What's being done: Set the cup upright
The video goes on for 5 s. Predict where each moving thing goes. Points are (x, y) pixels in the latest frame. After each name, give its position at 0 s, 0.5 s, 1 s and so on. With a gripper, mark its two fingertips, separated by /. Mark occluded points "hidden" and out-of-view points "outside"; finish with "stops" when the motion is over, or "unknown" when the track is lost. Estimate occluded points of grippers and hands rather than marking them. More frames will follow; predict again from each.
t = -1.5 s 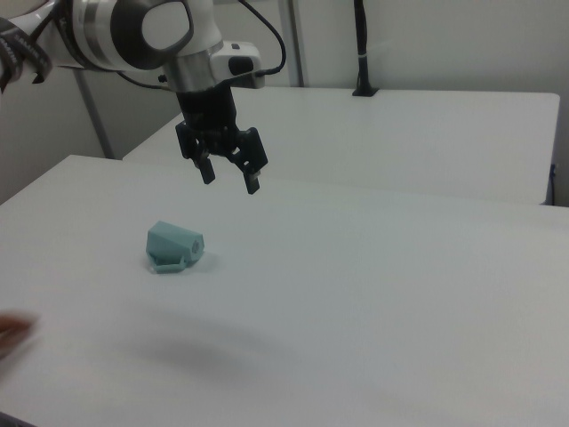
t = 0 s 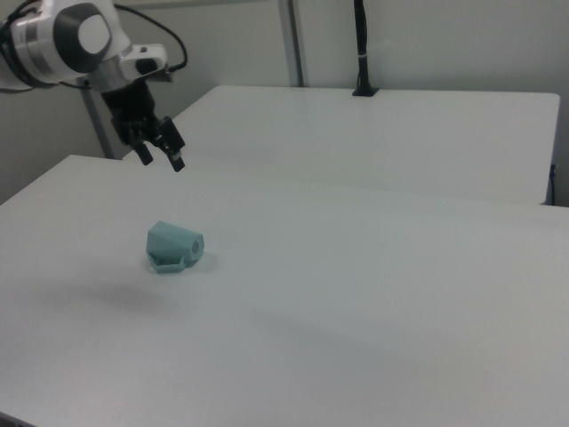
teal faceted cup with handle: (174, 246) (174, 246) (174, 246) (174, 246) (174, 246) (174, 247) (175, 248) (176, 246) (178, 225) (194, 234) (216, 257)
black robot gripper: (148, 164)/(179, 170) (129, 188)/(152, 181) (116, 210)/(131, 193) (133, 224)/(144, 203) (150, 239)/(157, 213) (165, 241)/(171, 222) (175, 238)/(181, 226) (180, 231)/(182, 224) (184, 218)/(188, 214) (203, 232)/(208, 230) (227, 257)/(233, 257)

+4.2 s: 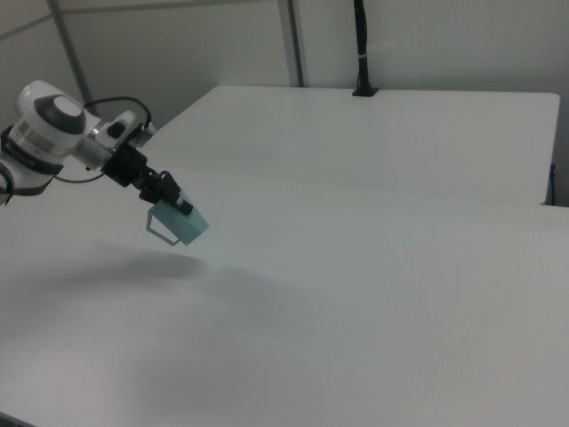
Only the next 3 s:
teal faceted cup with handle: (179, 219) (201, 241) (224, 264) (246, 286) stops
black robot gripper: (186, 214)/(190, 211) (211, 240)/(216, 238) (235, 265)/(241, 266) (260, 290)/(266, 293) (252, 272)/(268, 280) (242, 250)/(269, 265) (236, 238)/(269, 256)

